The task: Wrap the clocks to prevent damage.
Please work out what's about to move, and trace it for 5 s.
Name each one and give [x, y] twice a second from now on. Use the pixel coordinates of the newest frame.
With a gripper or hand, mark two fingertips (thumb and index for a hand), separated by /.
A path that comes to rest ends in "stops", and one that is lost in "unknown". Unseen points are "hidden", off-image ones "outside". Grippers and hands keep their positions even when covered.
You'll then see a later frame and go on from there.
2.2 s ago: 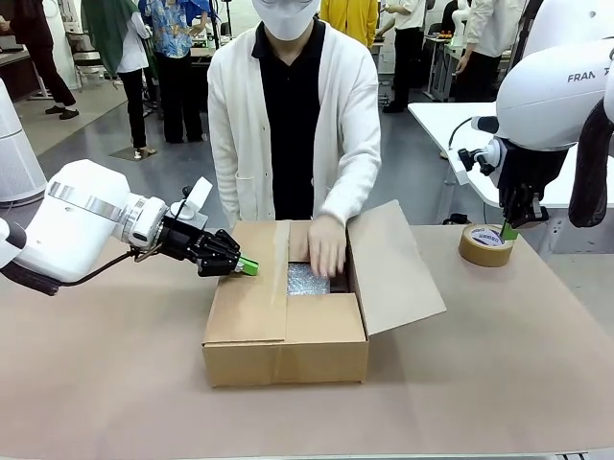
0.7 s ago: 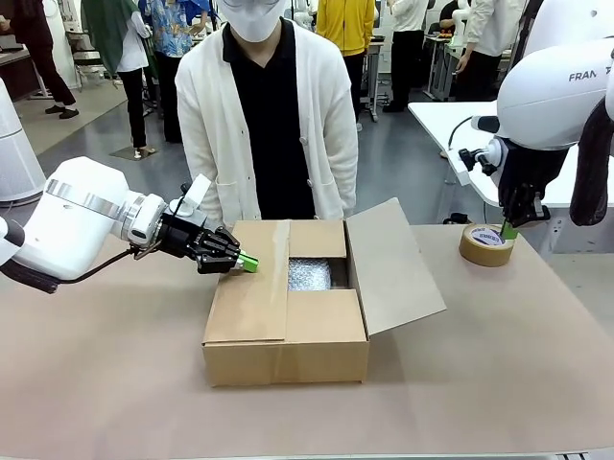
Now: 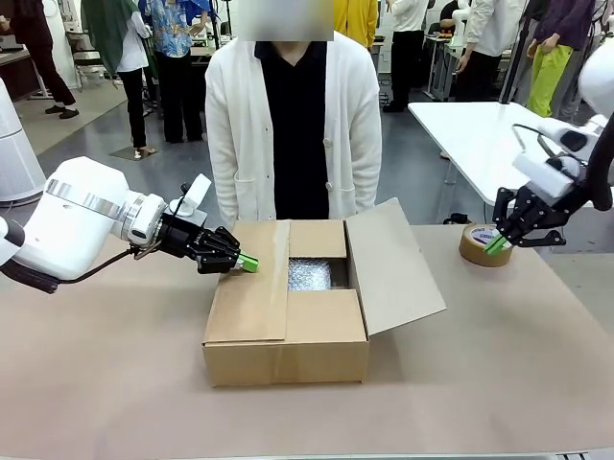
brown cardboard box: [301, 297] [301, 297] [301, 297] [301, 297] [301, 297] [299, 296] [292, 297] [289, 299] [287, 301] stops
brown packing tape roll: [486, 245] [486, 245] [486, 245] [486, 245] hidden [486, 245] [486, 245] [486, 245] [486, 245] [464, 231] [410, 195]
hand on the right: outside outside outside outside outside outside outside outside outside [448, 214]/[465, 221] [400, 178]/[416, 192]
robot's right gripper: [487, 253]/[488, 253] [461, 258]/[461, 259] [448, 261]/[448, 261] [436, 269]/[436, 269] [410, 271]/[410, 271] [392, 255]/[392, 255] [368, 262]/[368, 262] [348, 273]/[348, 273] stops

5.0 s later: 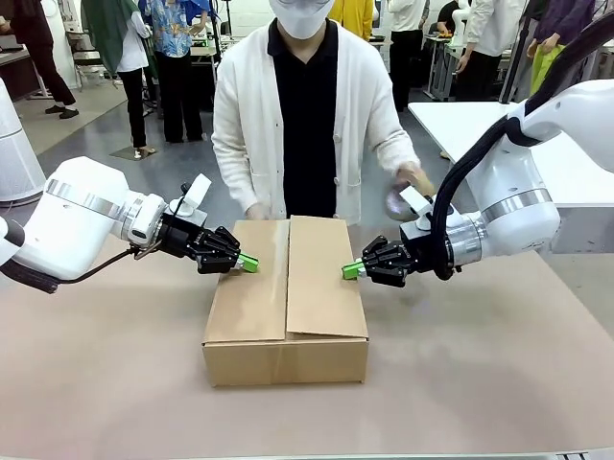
brown packing tape roll: [410, 195] [331, 175] [311, 167] [299, 171] [294, 193] [289, 219] [287, 240] [284, 241] stops
hand on the left: [270, 217]/[267, 227] [310, 169]/[307, 195] [308, 147]/[300, 175] [290, 145]/[281, 153] [288, 165]/[286, 180] [283, 228]/[284, 242] [281, 286]/[282, 301] [282, 320]/[284, 338] [284, 335]/[286, 358] [289, 335]/[289, 356] [299, 330]/[292, 354]
hand on the right: [400, 178]/[416, 192] [347, 165]/[347, 194] [319, 158]/[325, 180] [305, 154]/[309, 172] [289, 160]/[302, 180] [287, 186]/[300, 204] [289, 207]/[301, 226] [288, 221]/[303, 240] [288, 230]/[304, 248] [289, 228]/[302, 245] [290, 224]/[299, 240]

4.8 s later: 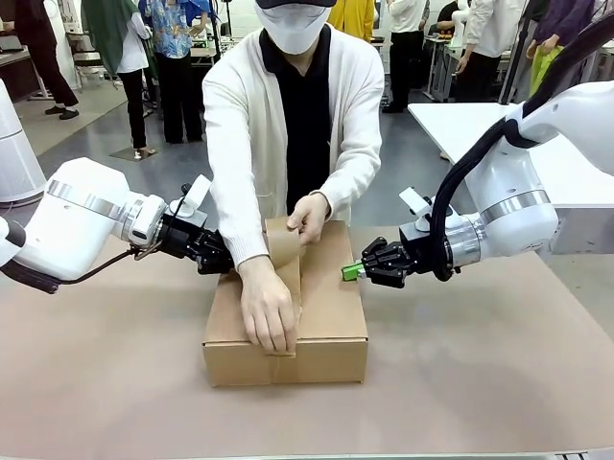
brown packing tape roll: [285, 244] [283, 246] [282, 223] [282, 203] [284, 201] [287, 202] [287, 217] [287, 223] [287, 225] [288, 227] [301, 221]
hand on the left: [294, 333]/[292, 352] [308, 327]/[292, 356] [308, 327]/[292, 356] [309, 327]/[293, 356] [310, 325]/[293, 355] [311, 323]/[293, 355] [313, 321]/[294, 354] [313, 325]/[293, 354] [316, 275]/[293, 304] [306, 233]/[300, 253] [294, 221]/[301, 232]
hand on the right: [290, 226]/[301, 242] [291, 221]/[296, 236] [284, 197]/[294, 214] [280, 175]/[292, 195] [283, 168]/[292, 189] [285, 183]/[296, 193] [285, 202]/[296, 209] [285, 212]/[296, 217] [286, 213]/[297, 218] [286, 214]/[298, 220] [296, 207]/[306, 218]

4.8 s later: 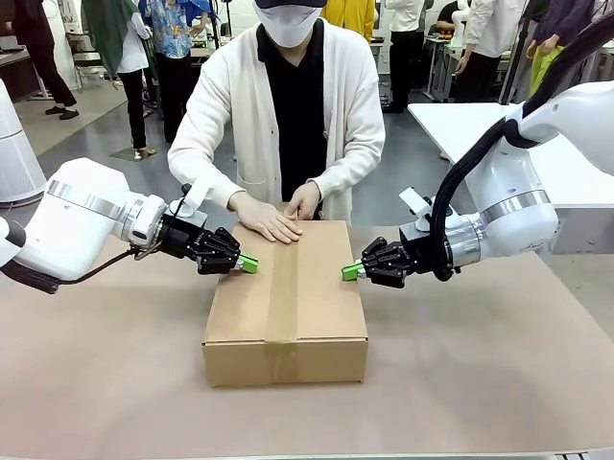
brown cardboard box: [286, 303] [286, 303] [286, 303] [286, 303] [286, 303] [286, 303] [286, 303] [286, 303] [285, 292] [284, 241] [351, 197]
brown packing tape roll: [289, 228] [320, 210] [483, 239] [491, 243] stops
hand on the left: [296, 221]/[301, 233] [291, 220]/[300, 232] [290, 221]/[299, 232] [288, 221]/[296, 231] [254, 222]/[247, 235] outside outside [229, 223]/[220, 267] [235, 209]/[224, 249] [242, 178]/[231, 211] [291, 155]/[294, 181]
hand on the right: [286, 215]/[298, 221] [311, 195]/[319, 212] [463, 220]/[481, 225] [464, 219]/[478, 220] [349, 228]/[355, 241] outside outside [348, 219]/[359, 267] [339, 208]/[353, 248] [333, 177]/[347, 210] [358, 148]/[376, 169]
robot's left gripper: [256, 268]/[256, 268] [256, 268]/[256, 268] [256, 268]/[256, 268] [256, 268]/[256, 268] [256, 268]/[257, 268] [241, 245]/[241, 245] [151, 186]/[151, 185] [90, 155]/[90, 154] [91, 155]/[91, 155] [90, 155]/[90, 155] [83, 157]/[91, 144]
robot's right gripper: [343, 274]/[343, 275] [343, 274]/[343, 275] [343, 274]/[343, 275] [343, 274]/[343, 275] [343, 274]/[343, 275] [349, 248]/[349, 248] [397, 203]/[397, 203] [455, 177]/[455, 177] [445, 185]/[445, 185] [445, 184]/[445, 185] [447, 177]/[445, 189]

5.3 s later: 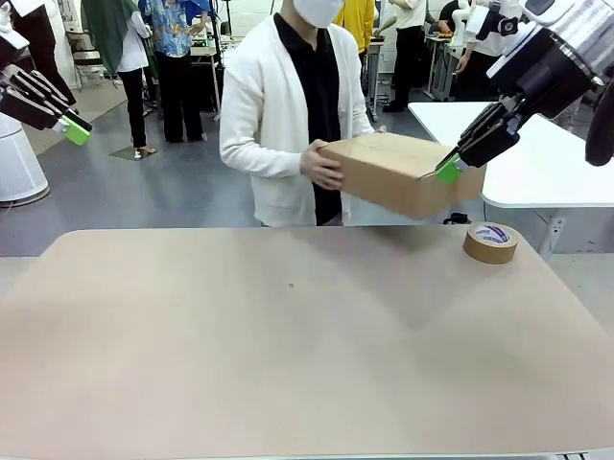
brown cardboard box: [402, 173] [439, 136] [470, 140] [501, 144] [531, 148] [542, 149] stops
hand on the left: [327, 144]/[341, 165] [378, 126]/[405, 140] [415, 134]/[442, 145] [453, 142]/[479, 150] [489, 149]/[515, 156] [506, 146]/[531, 157] stops
hand on the right: [378, 131]/[399, 145] [387, 107]/[404, 119] [415, 109]/[433, 121] [444, 111]/[461, 123] [472, 116]/[488, 127] [482, 123]/[497, 133] stops
robot's left gripper: [87, 140]/[91, 135] [86, 151]/[98, 138] [78, 150]/[95, 134] [77, 150]/[94, 134] [73, 148]/[93, 133] [28, 122]/[53, 111] outside/[2, 90] outside/[13, 94] stops
robot's right gripper: [445, 167]/[444, 180] [443, 176]/[444, 192] [446, 175]/[449, 194] [449, 179]/[453, 199] [454, 175]/[464, 193] [513, 143]/[541, 157] [523, 138]/[546, 150] [525, 125]/[548, 137] stops

